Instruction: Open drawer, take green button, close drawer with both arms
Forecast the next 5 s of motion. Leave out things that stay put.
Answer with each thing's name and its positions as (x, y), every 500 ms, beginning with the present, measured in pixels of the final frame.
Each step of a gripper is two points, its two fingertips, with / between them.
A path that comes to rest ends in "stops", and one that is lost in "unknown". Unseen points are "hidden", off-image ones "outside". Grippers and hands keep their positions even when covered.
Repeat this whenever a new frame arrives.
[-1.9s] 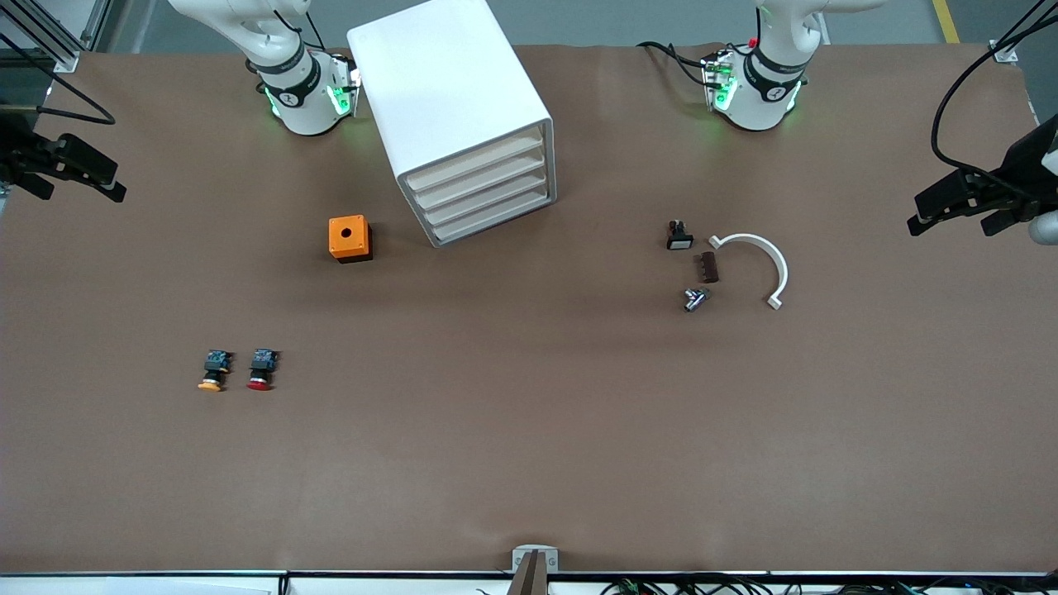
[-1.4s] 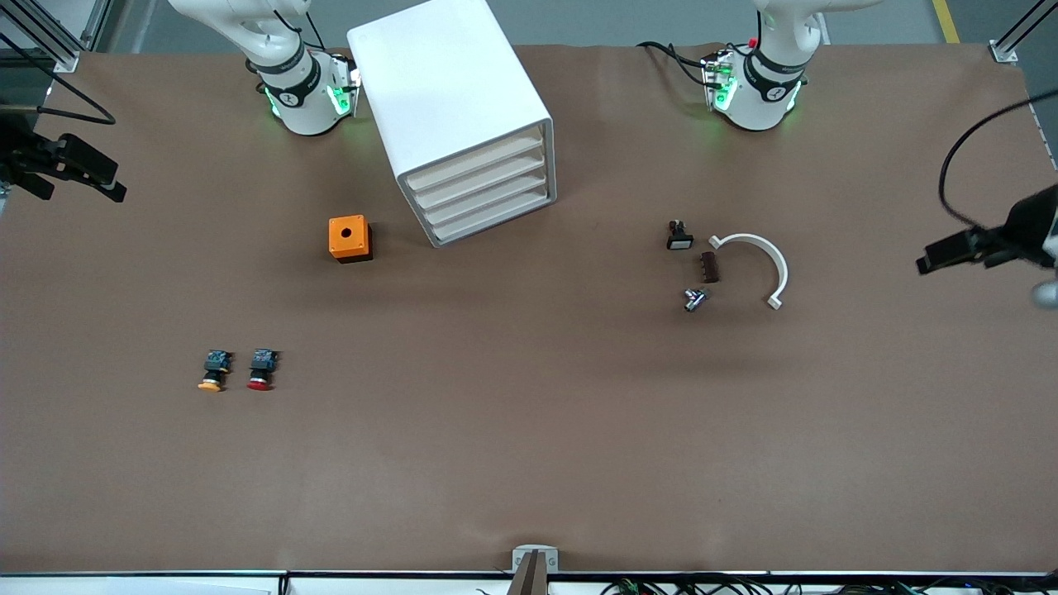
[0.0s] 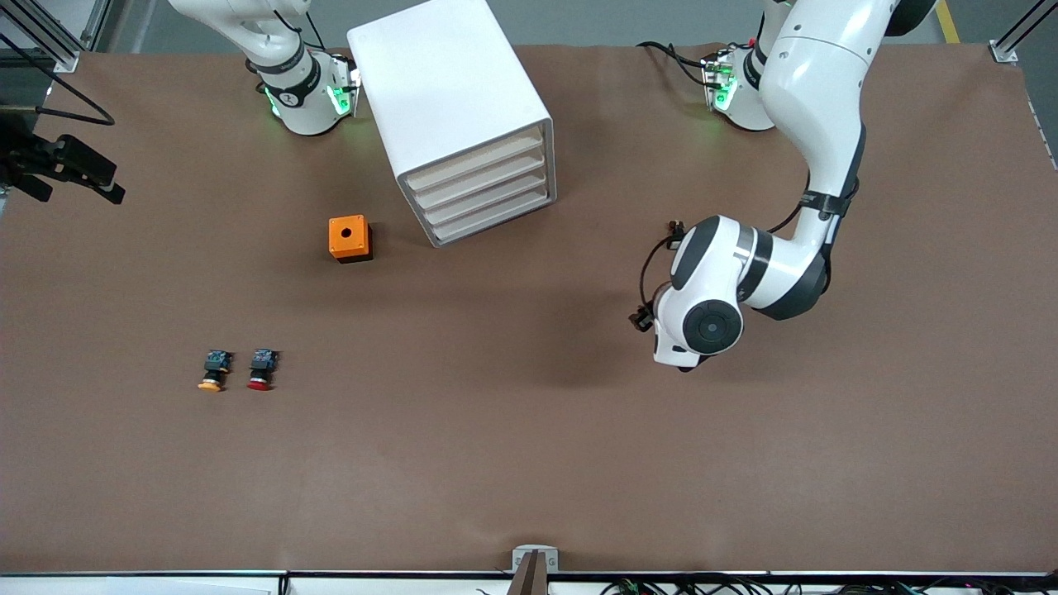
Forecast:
white drawer: (481, 202) (481, 202) (481, 202) (481, 202) (481, 202) (481, 202) (481, 202) (481, 202) (484, 206) (494, 219) (501, 229)
green push button: hidden hidden hidden hidden hidden hidden hidden hidden (493, 187) (505, 211) (515, 231)
robot's left gripper: (643, 308)/(680, 281) (585, 294)/(608, 254) (560, 250)/(571, 211) (539, 229)/(542, 196) (530, 208)/(532, 191) (527, 196)/(527, 181) (522, 175)/(522, 166) (521, 171)/(521, 168) (525, 180)/(525, 177) (539, 210)/(539, 207) (547, 233)/(547, 229)
robot's right gripper: (52, 196)/(120, 198) (51, 198)/(119, 200) (52, 198)/(119, 200) (52, 198)/(120, 200) (52, 198)/(119, 200) (52, 198)/(120, 200) (47, 198)/(116, 201) (47, 198)/(116, 201) (48, 198)/(117, 200) (56, 193)/(123, 195) (69, 210)/(135, 212)

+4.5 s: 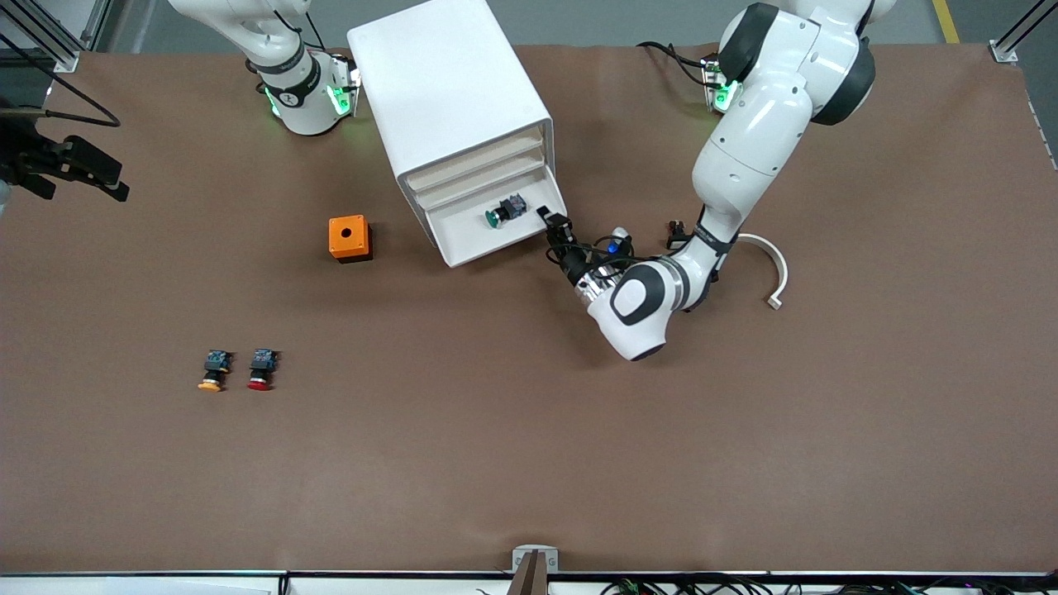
green push button: (506, 212) (516, 231) stops
robot's left gripper: (540, 212)/(539, 209) (548, 233)/(548, 230) (552, 240)/(551, 236) (553, 265)/(560, 240) (576, 314)/(599, 274) (603, 355)/(631, 321) (625, 399)/(658, 370) (634, 410)/(670, 382) (645, 418)/(682, 390) stops
robot's right gripper: (56, 193)/(124, 195) (69, 212)/(135, 213) (88, 235)/(151, 237) (105, 233)/(166, 242) (207, 214)/(260, 237) (274, 205)/(320, 237) (341, 197)/(381, 232) (406, 190)/(441, 227) (459, 199)/(489, 236) (491, 203)/(518, 238) (507, 208)/(535, 240)

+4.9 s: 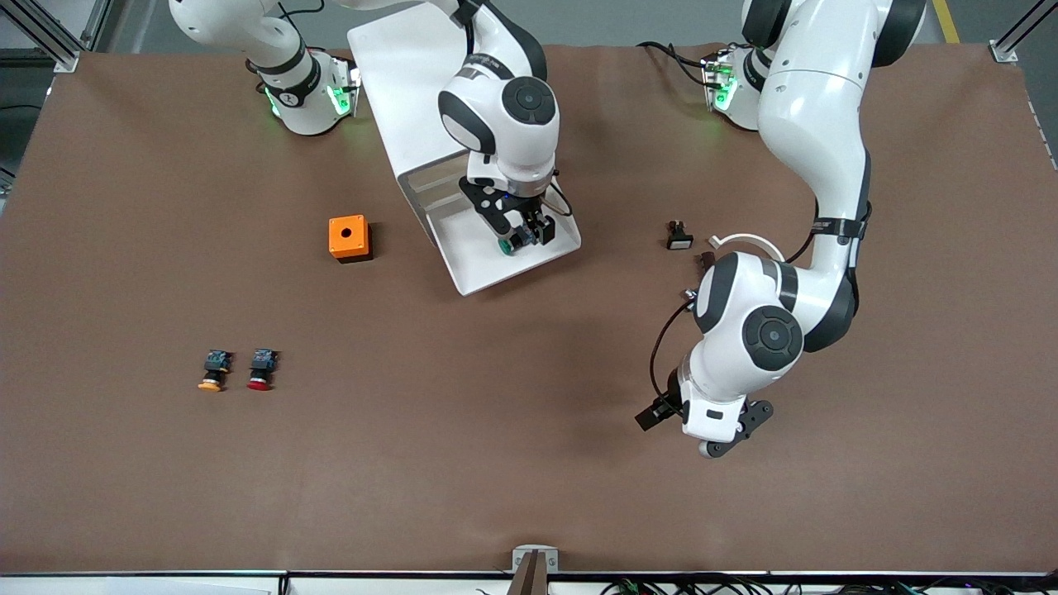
green push button: (519, 236) (519, 236) (519, 236) (519, 236) (519, 236) (519, 236) (519, 236) (519, 237) (513, 242) (507, 247) (469, 251)
robot's right gripper: (507, 207)/(535, 240) (506, 215)/(534, 247) (507, 219)/(534, 250) (506, 220)/(533, 252) (507, 224)/(530, 251) (508, 226)/(529, 251) (511, 227)/(531, 251) (513, 230)/(530, 250) (515, 233)/(528, 248) (510, 246)/(522, 261) (468, 240)/(484, 256)

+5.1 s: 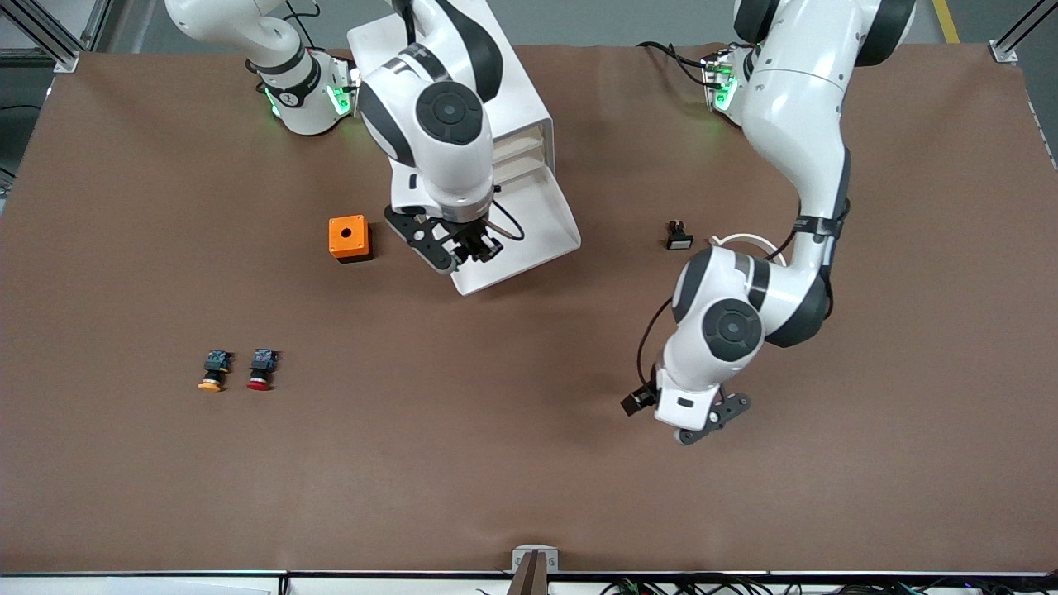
white drawer: (503, 233) (503, 233) (503, 233) (502, 232) (497, 224) (489, 213) (481, 202) stops
green push button: (461, 251) (393, 294) (350, 326) (317, 353) (307, 364) stops
robot's left gripper: (632, 405)/(672, 381) (583, 368)/(625, 351) (541, 326)/(583, 311) (510, 295)/(553, 285) (487, 265)/(528, 254) (474, 245)/(514, 230) (464, 231)/(502, 213) (460, 225)/(496, 205) (462, 231)/(498, 210) (473, 264)/(509, 239) (549, 292)/(591, 261)
robot's right gripper: (458, 240)/(475, 256) (395, 277)/(415, 289) (347, 320)/(367, 329) (307, 342)/(328, 348) (300, 360)/(320, 364) (302, 365)/(322, 367) (298, 366)/(318, 368) (298, 366)/(318, 368) (289, 362)/(328, 365) (268, 359)/(314, 362) (222, 352)/(273, 353)

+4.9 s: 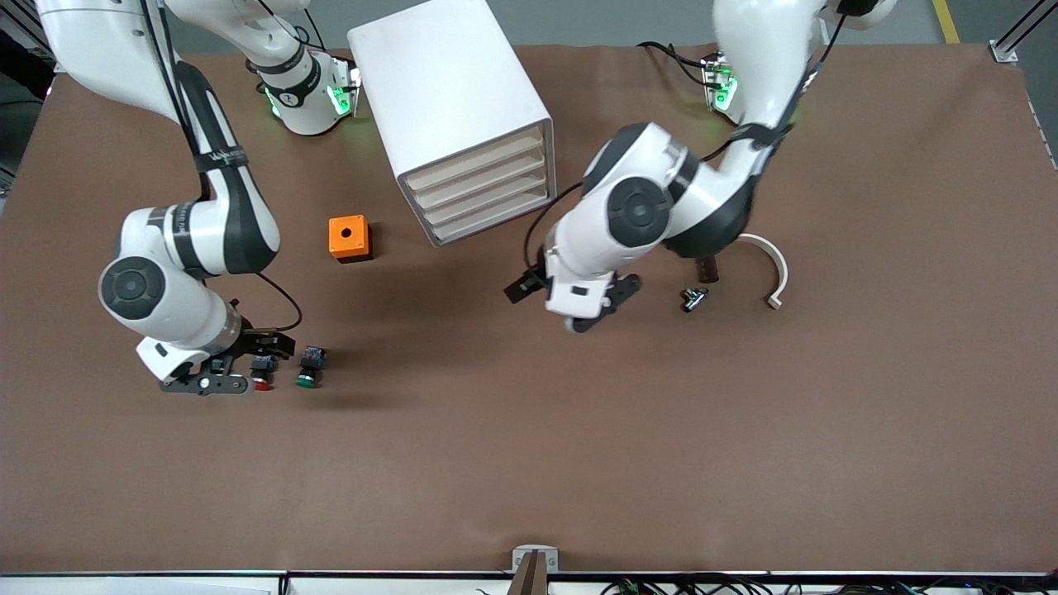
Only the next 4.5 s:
robot's left gripper: (515, 290)/(555, 261) (680, 275)/(729, 252) (801, 267)/(858, 253) (856, 253)/(914, 246) (872, 234)/(930, 225) (899, 225)/(960, 216) (905, 267)/(967, 258) (909, 272)/(972, 263) (899, 259)/(962, 252) (898, 259)/(962, 252)
robot's right gripper: (234, 354)/(284, 355) (188, 340)/(243, 341) (121, 311)/(181, 315) (79, 263)/(145, 267) (62, 258)/(129, 261) (62, 260)/(130, 262) (37, 257)/(108, 260) (13, 229)/(81, 234) (11, 206)/(82, 209) (29, 188)/(98, 190)

